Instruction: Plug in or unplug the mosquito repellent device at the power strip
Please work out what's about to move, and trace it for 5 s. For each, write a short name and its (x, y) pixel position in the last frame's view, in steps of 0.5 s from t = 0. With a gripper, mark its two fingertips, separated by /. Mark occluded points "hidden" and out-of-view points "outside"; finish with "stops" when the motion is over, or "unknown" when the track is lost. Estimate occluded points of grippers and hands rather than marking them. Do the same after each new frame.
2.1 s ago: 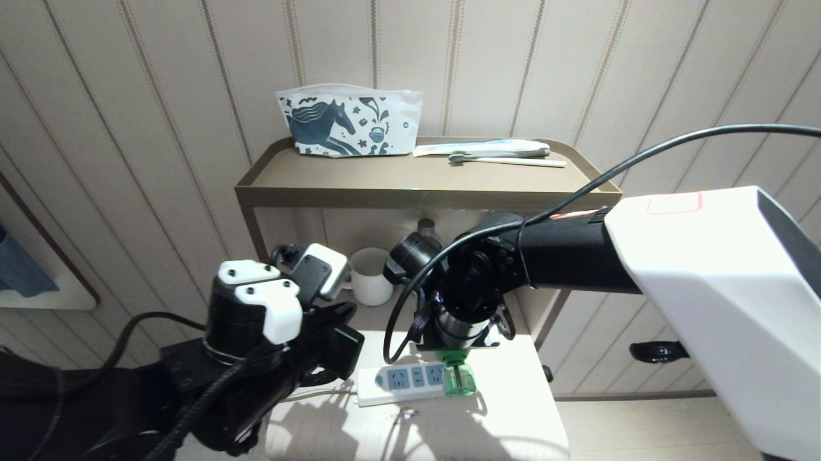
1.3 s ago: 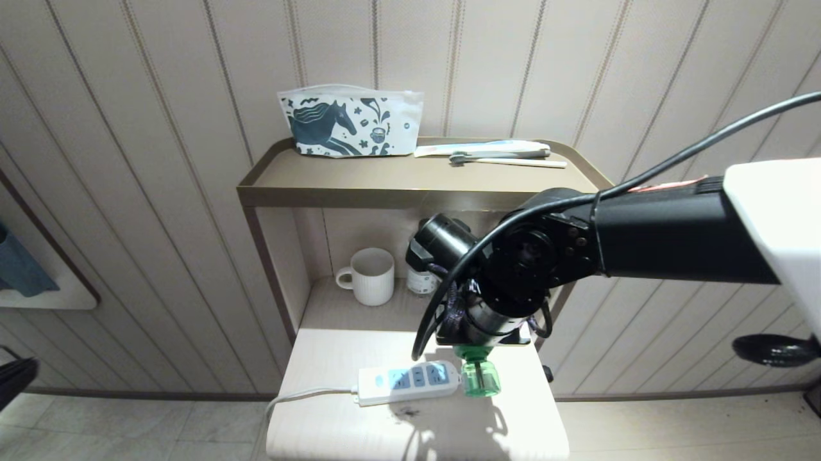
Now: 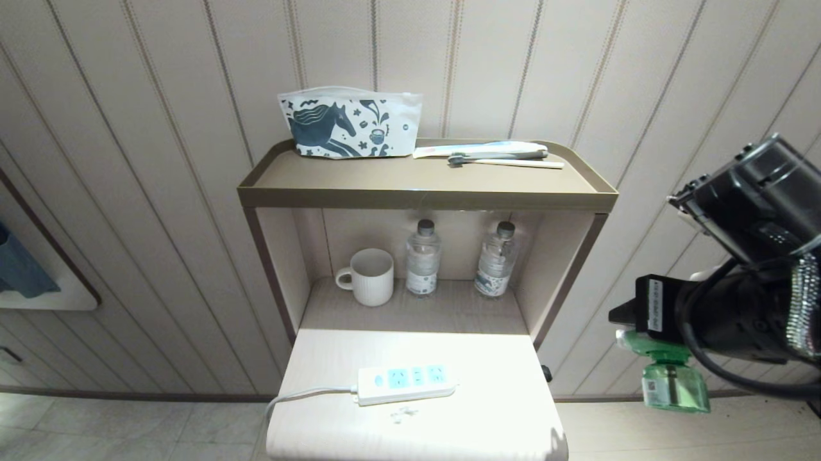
green mosquito repellent device: (666, 369) (681, 358) (679, 358) (694, 366) (717, 373) (717, 370) (717, 369) (713, 366) (713, 368) (699, 364) (637, 325)
robot's right gripper: (612, 319)/(666, 330) (632, 307)/(686, 321) (620, 310)/(673, 318) (627, 313)/(681, 314) (646, 316)/(701, 316) (646, 314)/(701, 313) (646, 312)/(701, 311) (645, 309)/(700, 309) (646, 313)/(702, 313) (636, 312)/(689, 312) (584, 273)/(632, 271)

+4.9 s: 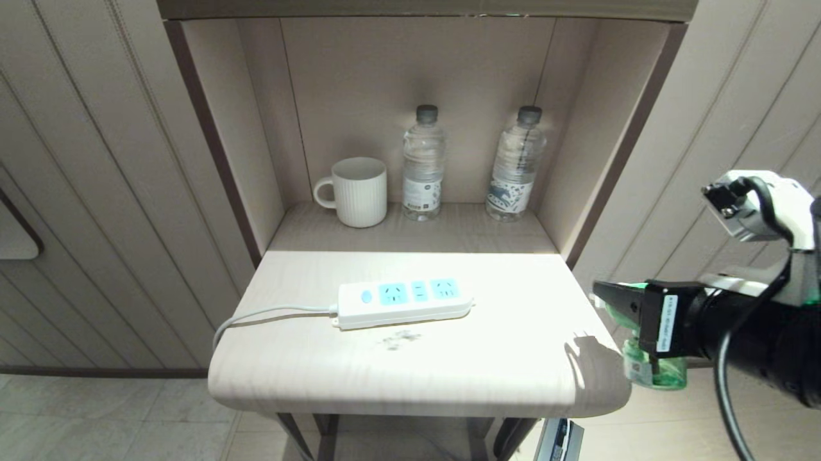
green mosquito repellent device: (647, 336) (612, 295) (587, 282) (558, 278) (539, 277) (535, 274) (540, 274) stops
robot's right gripper: (596, 286)/(644, 284) (571, 246)/(620, 246) (558, 234)/(606, 236) (530, 238)/(576, 241) (516, 234)/(559, 237) (510, 230)/(558, 234) (508, 228)/(578, 231) (517, 214)/(601, 216) (529, 209)/(622, 210) (580, 201)/(631, 200) (756, 171)/(760, 170)

